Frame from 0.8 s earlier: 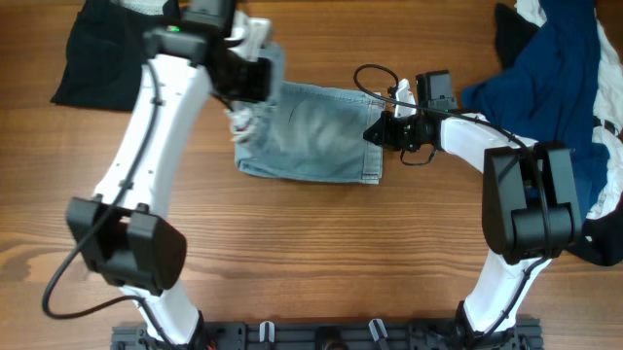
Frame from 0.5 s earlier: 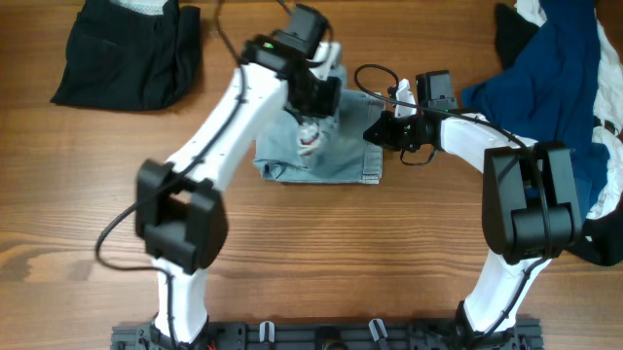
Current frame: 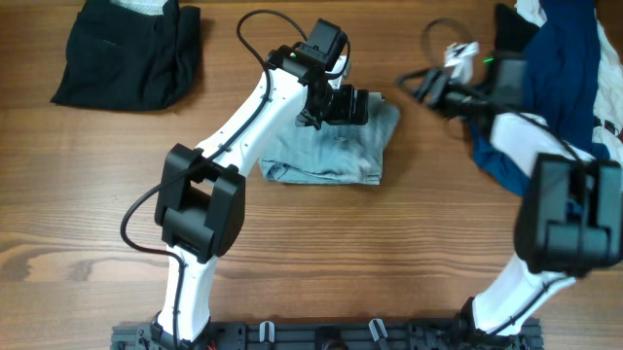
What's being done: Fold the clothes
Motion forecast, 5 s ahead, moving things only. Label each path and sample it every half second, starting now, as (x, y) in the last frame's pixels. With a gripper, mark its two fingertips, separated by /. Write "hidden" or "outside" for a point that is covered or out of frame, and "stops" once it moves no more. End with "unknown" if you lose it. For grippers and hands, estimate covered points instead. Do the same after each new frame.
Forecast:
light blue denim shorts: (329, 138) (331, 134) (324, 132) (324, 130) (306, 119) (201, 78) (109, 61) (96, 59) (118, 54) stops
robot's left gripper: (325, 120)/(367, 119) (332, 131)/(367, 155) (363, 136)/(387, 175) (355, 152)/(375, 189) (362, 140)/(364, 143) (238, 43)/(244, 46) (51, 12)/(59, 7) (83, 36)/(89, 32) (102, 10)/outside outside outside
robot's right gripper: (403, 73)/(417, 83) (452, 60)/(465, 79) (465, 88)/(495, 110) (466, 90)/(496, 112) (465, 93)/(496, 114) (459, 93)/(490, 113) (454, 94)/(486, 114) (452, 100)/(483, 121) (452, 107)/(485, 127) (464, 88)/(502, 102) (507, 97)/(571, 100)

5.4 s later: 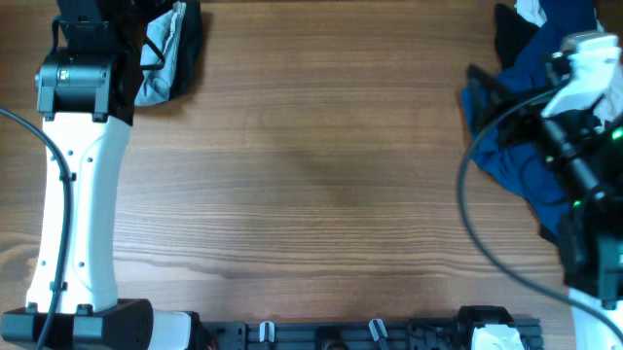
robot's left gripper: outside outside outside outside (114, 7)/outside (159, 90)/(210, 78) (159, 173)/(209, 172) (165, 183)/(213, 184) stops
robot's right gripper: (470, 74)/(540, 59) (428, 165)/(482, 154) (438, 183)/(490, 179) stops

